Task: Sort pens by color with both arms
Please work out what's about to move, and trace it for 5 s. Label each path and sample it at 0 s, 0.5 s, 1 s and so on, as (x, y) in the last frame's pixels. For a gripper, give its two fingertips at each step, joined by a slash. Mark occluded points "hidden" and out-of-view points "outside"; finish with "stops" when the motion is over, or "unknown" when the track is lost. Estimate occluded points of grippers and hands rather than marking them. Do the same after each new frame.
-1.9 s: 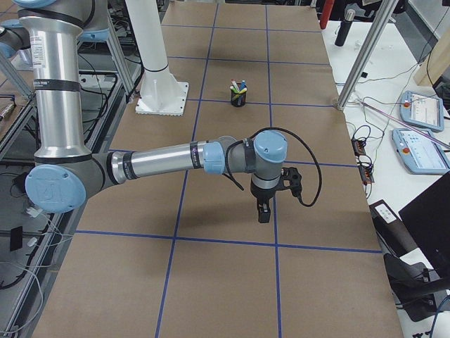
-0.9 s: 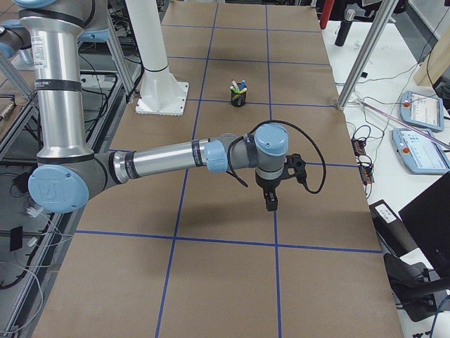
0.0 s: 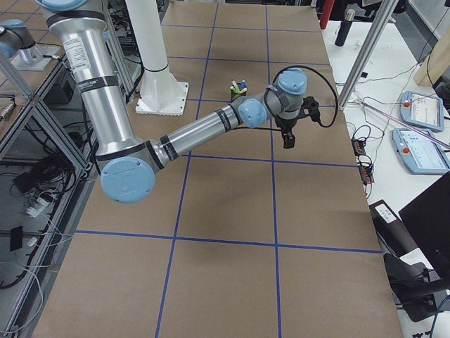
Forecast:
robot's left gripper: outside outside/(262, 1) outside/(262, 2) stops
robot's right gripper: (280, 127)/(286, 146) (276, 87)/(277, 104) (267, 70)/(267, 83) (266, 60)/(265, 70) (256, 63)/(256, 69) (250, 74)/(251, 77) (245, 78)/(247, 81) (244, 81)/(245, 83) stops

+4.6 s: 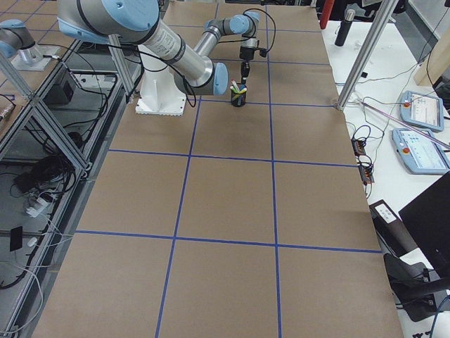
blue marker pen: (240, 92) (246, 83) (251, 75) (262, 64) (281, 76) (299, 101) (307, 117) (303, 121) (299, 124) (296, 127) (296, 127)
robot's left gripper: (267, 3)/(262, 6) (267, 3)/(262, 6) (267, 3)/(262, 6) (267, 3)/(262, 6) (267, 4)/(262, 6) (267, 4)/(262, 7) (266, 4)/(262, 7) (267, 5)/(262, 7) (267, 5)/(262, 7) (269, 4)/(265, 7) (274, 11)/(271, 14)
robot's right gripper: (242, 83)/(243, 85) (243, 82)/(243, 83) (247, 71)/(248, 72) (262, 52)/(262, 53) (279, 62)/(279, 63) (295, 93)/(295, 94) (302, 110)/(303, 111) (297, 113)/(298, 115) (296, 110)/(298, 115) (296, 107)/(298, 119) (292, 112)/(293, 125)

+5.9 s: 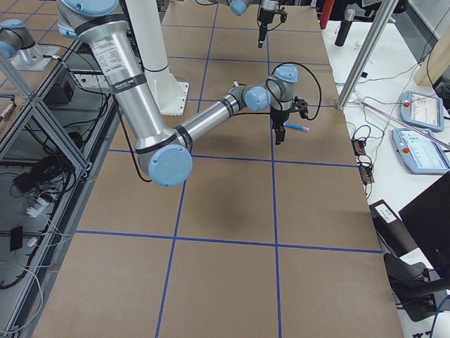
red and white marker pen: (240, 91) (240, 91) (240, 91) (240, 91) (240, 91) (240, 91) (240, 91) (239, 90) (239, 87) (247, 80) (259, 70)
robot's left gripper: (260, 42)/(259, 48) (247, 62)/(246, 68) (237, 72)/(235, 77) (236, 76)/(235, 81) (236, 78)/(235, 83) (235, 80)/(234, 84) (234, 81)/(233, 84) (232, 82)/(232, 84) (232, 80)/(231, 81) (234, 68)/(233, 69) (243, 57)/(243, 58)
robot's right gripper: (274, 129)/(277, 144) (270, 135)/(274, 149) stops

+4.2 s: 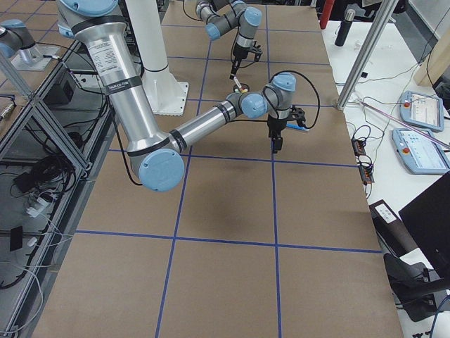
red and white marker pen: (239, 86) (251, 77) (263, 68) (279, 74) (298, 88) (302, 99) (300, 109) (298, 117) (295, 122) stops
robot's left gripper: (232, 77)/(231, 79) (235, 62)/(235, 63) (250, 58)/(250, 59) (271, 70)/(271, 71) (288, 87)/(288, 88) (293, 100)/(293, 102) (288, 109)/(288, 111) (286, 112)/(286, 114) (286, 109)/(285, 115) (285, 101)/(284, 109) (281, 75)/(279, 82)
robot's right gripper: (270, 138)/(274, 152) (271, 137)/(274, 152) (271, 137)/(275, 151) (271, 136)/(275, 151) (271, 136)/(275, 151) (271, 136)/(275, 151) (271, 136)/(275, 151) (271, 136)/(275, 151) (273, 137)/(278, 152) (275, 134)/(279, 149) (272, 120)/(274, 136)

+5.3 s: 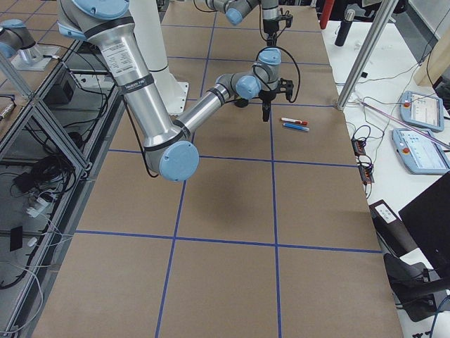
green highlighter pen: hidden (240, 94) (240, 94) (240, 94) (241, 94) (241, 94) (241, 94) (243, 85) (247, 73) (264, 77) (281, 82)
robot's left gripper: (275, 52)/(272, 59) (268, 29)/(263, 34) stops
robot's right gripper: (266, 106)/(266, 121) (254, 86)/(251, 100) (240, 80)/(238, 93) (237, 84)/(235, 93) (238, 87)/(237, 94) (238, 88)/(238, 93) (238, 88)/(238, 91) (238, 82)/(238, 84) (244, 69)/(244, 72) (253, 63)/(253, 66) (273, 72)/(273, 75)

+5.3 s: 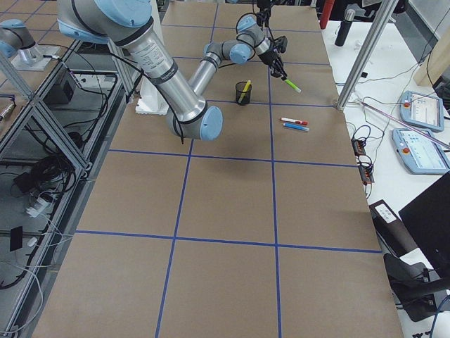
green highlighter pen: (291, 84) (298, 94) (302, 101) (298, 106) (295, 111) stops
robot's left gripper: (266, 27)/(261, 33) (266, 28)/(261, 33) (265, 28)/(259, 33) (265, 28)/(259, 33) (265, 28)/(259, 33) (265, 29)/(260, 34) (261, 39)/(259, 44) (260, 59)/(261, 64) (255, 71)/(256, 76) (251, 78)/(252, 82) (249, 81)/(250, 83)
robot's right gripper: (285, 78)/(285, 80) (295, 88)/(295, 90) (295, 96)/(295, 97) (296, 98)/(295, 100) (297, 94)/(295, 102) (297, 93)/(294, 104) (290, 97)/(288, 108) (278, 101)/(278, 113) (270, 102)/(271, 114) stops

